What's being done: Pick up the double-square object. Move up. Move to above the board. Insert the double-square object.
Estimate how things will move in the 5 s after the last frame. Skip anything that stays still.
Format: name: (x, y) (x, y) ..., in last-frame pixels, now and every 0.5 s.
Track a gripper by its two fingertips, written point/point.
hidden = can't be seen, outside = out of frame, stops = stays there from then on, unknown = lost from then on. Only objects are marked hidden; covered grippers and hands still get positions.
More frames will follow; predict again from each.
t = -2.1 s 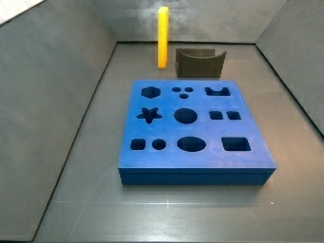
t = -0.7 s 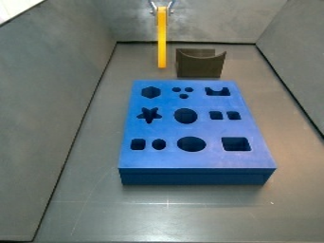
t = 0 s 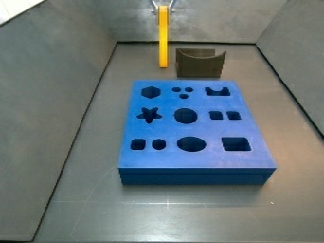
yellow double-square peg: (163, 37) (162, 29) (160, 21) (156, 13) (150, 5) (148, 0) (151, 0) (155, 0) (166, 2) (182, 8) (198, 29)
gripper: (171, 24)/(157, 25) (171, 20)/(157, 21) (171, 5)/(157, 5) outside outside outside outside outside outside outside outside

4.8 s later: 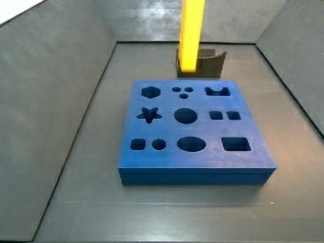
yellow double-square peg: (193, 23) (205, 36) (216, 46) (227, 54) (232, 54) (233, 53) (234, 53) (236, 53) (238, 53) (241, 55) (248, 59)
gripper: outside outside (234, 14)/(207, 14) (244, 27)/(218, 28) (250, 27)/(223, 26) (254, 26)/(226, 24) (256, 26)/(229, 22) (258, 27)/(234, 22) (258, 29)/(240, 23) (256, 34)/(246, 27) (262, 37)/(253, 30)

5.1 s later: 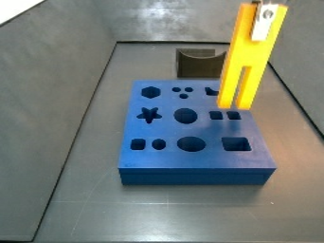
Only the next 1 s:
yellow double-square peg: (249, 60) (243, 72) (245, 72)
gripper: (260, 41)/(252, 34) (254, 54)/(246, 46) (255, 55)/(247, 47)

